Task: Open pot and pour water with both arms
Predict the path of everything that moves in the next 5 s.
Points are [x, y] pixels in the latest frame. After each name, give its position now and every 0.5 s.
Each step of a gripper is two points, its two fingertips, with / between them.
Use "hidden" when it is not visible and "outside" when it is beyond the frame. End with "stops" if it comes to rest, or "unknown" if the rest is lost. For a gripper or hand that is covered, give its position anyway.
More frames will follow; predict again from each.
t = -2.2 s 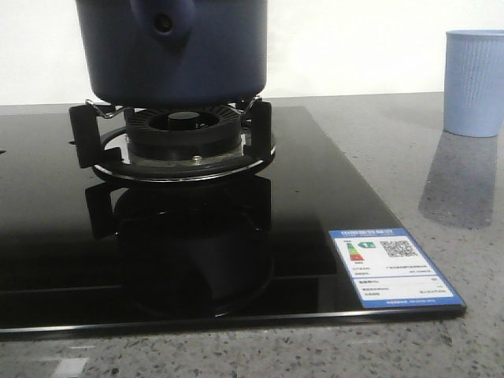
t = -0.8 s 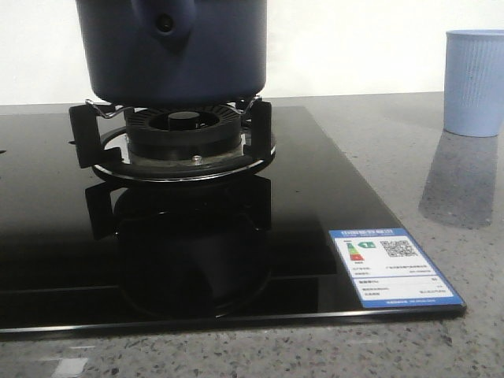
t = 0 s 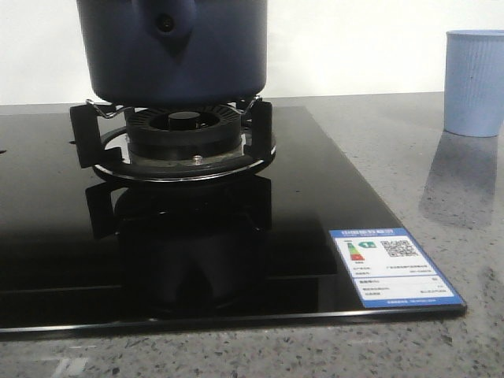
light blue ribbed cup: [475, 83] [475, 83] [472, 81] [469, 78] [469, 77] [465, 76] [467, 39] [398, 7] hidden hidden hidden
right gripper: outside [468, 83]/[501, 72] [454, 89]/[495, 80] [441, 95]/[489, 87] [434, 87]/[488, 82] [432, 85]/[487, 80] [432, 43]/[489, 39] outside outside outside outside

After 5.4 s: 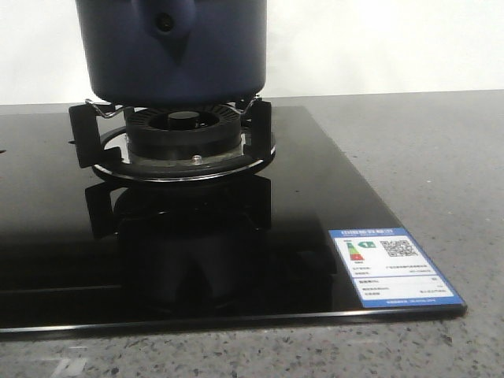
light blue ribbed cup: hidden hidden hidden hidden hidden hidden [480, 68] [479, 77] [478, 85] stops
right gripper: outside outside outside outside outside outside [439, 80]/[487, 71] [438, 87]/[486, 77] [436, 94]/[485, 84] [458, 86]/[496, 77] outside

